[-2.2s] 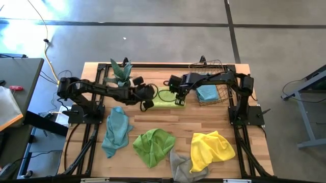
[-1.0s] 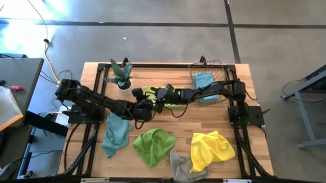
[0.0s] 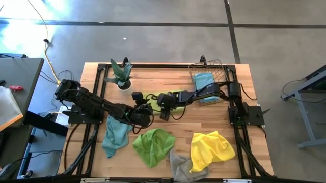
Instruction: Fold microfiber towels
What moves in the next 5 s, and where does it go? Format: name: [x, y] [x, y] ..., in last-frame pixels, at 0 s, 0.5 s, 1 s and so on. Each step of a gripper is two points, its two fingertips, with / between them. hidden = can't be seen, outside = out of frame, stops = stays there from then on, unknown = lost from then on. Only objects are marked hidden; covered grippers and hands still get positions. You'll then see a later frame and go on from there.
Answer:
light green towel: [165, 102] [165, 107] [165, 112] [165, 114] [163, 115] [163, 115] [163, 115] [162, 115] [165, 113] [163, 113] [160, 114]
robot's left gripper: [150, 99]/[151, 102] [149, 103]/[150, 107] [151, 110]/[152, 114] [146, 115]/[147, 118] [143, 120]/[144, 123] [144, 117]/[145, 121] [144, 117]/[145, 120] [144, 116]/[145, 119] [145, 114]/[146, 117] [145, 116]/[146, 119] [143, 119]/[144, 123]
robot's right gripper: [162, 113]/[163, 109] [165, 121]/[165, 117] [183, 115]/[185, 110] [187, 108]/[190, 105] [182, 108]/[185, 104] [180, 110]/[184, 106] [179, 112]/[181, 110] [180, 111]/[180, 111] [186, 102]/[186, 102] [171, 108]/[171, 108] [164, 110]/[164, 110]

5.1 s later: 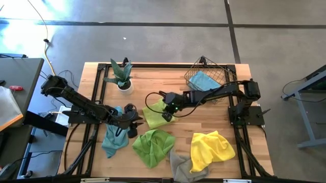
robot's left gripper: [143, 119]/[144, 123] [142, 118]/[143, 122] [142, 118]/[142, 122] [142, 118]/[142, 122] [142, 118]/[143, 122] [142, 118]/[143, 122] [143, 115]/[144, 119] [147, 113]/[148, 116] [146, 118]/[148, 120] [145, 111]/[146, 114] [151, 106]/[153, 109]
robot's right gripper: [163, 110]/[163, 110] [157, 114]/[157, 114] [155, 114]/[156, 113] [155, 116]/[157, 112] [161, 114]/[163, 110] [152, 127]/[152, 123] [162, 117]/[164, 113] [167, 113]/[168, 109] [166, 112]/[166, 107] [162, 109]/[162, 104] [167, 111]/[167, 106]

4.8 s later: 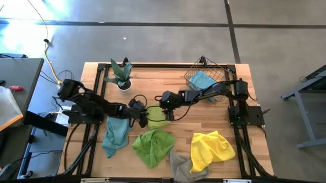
light green towel: [157, 116] [164, 112] [166, 112] [166, 112] [166, 111] [166, 111] [168, 112] [170, 110] [172, 110] stops
robot's left gripper: [148, 110]/[150, 113] [156, 103]/[158, 106] [148, 110]/[150, 112] [153, 111]/[155, 113] [155, 111]/[158, 113] [155, 110]/[160, 111] [157, 109]/[161, 110] [161, 106]/[165, 107] [164, 107]/[166, 111] [163, 110]/[164, 116] [166, 112]/[166, 118]
robot's right gripper: [162, 112]/[162, 107] [171, 109]/[172, 104] [180, 106]/[180, 101] [182, 106]/[183, 101] [179, 107]/[180, 102] [175, 108]/[176, 104] [170, 110]/[170, 105] [170, 113]/[170, 109] [175, 113]/[176, 108] [181, 113]/[184, 110] [181, 111]/[187, 109]

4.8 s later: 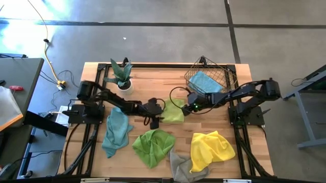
light green towel: [172, 111] [175, 110] [176, 110] [176, 110] [178, 107] [198, 94] [201, 85] [201, 80] stops
robot's left gripper: [163, 112]/[164, 118] [166, 112]/[167, 118] [167, 112]/[168, 117] [166, 111]/[167, 116] [161, 108]/[163, 114] [160, 109]/[162, 115] stops
robot's right gripper: [182, 110]/[187, 108] [179, 111]/[184, 109] [180, 112]/[183, 110] [183, 110]/[183, 110] [181, 104]/[181, 104] [201, 86]/[201, 86] [206, 75]/[206, 75] [201, 75]/[201, 75] stops

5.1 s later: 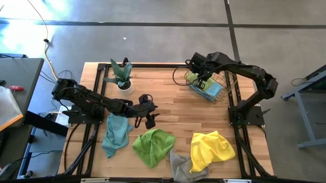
yellow towel: [210, 149] [210, 149] [210, 149] [210, 149] [210, 149] [210, 149] [210, 149] [210, 149] [204, 144] [197, 139] [196, 138]
robot's right gripper: [201, 77]/[201, 77] [201, 78]/[201, 78] [199, 80]/[199, 80] [202, 82]/[202, 82] [205, 78]/[205, 78] [207, 78]/[209, 74] [198, 87]/[201, 83] [207, 127]/[210, 123] [213, 146]/[215, 142] [194, 125]/[197, 120] [196, 135]/[198, 131]

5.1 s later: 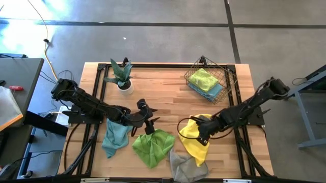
yellow towel: [196, 137] [194, 137] [187, 128] [180, 119] [174, 112] stops
darker green towel: [153, 147] [153, 147] [153, 147] [153, 147] [153, 147] [153, 147] [154, 143] [154, 141] [150, 143] [148, 145] [145, 146]
robot's left gripper: [158, 111]/[160, 117] [158, 110]/[160, 117] [158, 111]/[160, 118] [157, 116]/[159, 123] [157, 116]/[159, 123] [159, 124]/[158, 131] [162, 119]/[161, 125] [160, 114]/[160, 120] [149, 120]/[148, 126] [150, 130]/[150, 138] [147, 143]/[147, 150]
robot's right gripper: [201, 137]/[204, 133] [198, 135]/[200, 131] [178, 108]/[181, 104] [175, 109]/[178, 105] [178, 127]/[178, 122] [178, 128]/[178, 122] [178, 128]/[178, 122] [178, 127]/[178, 122] [177, 127]/[178, 122] [177, 126]/[178, 121] [180, 131]/[181, 126]

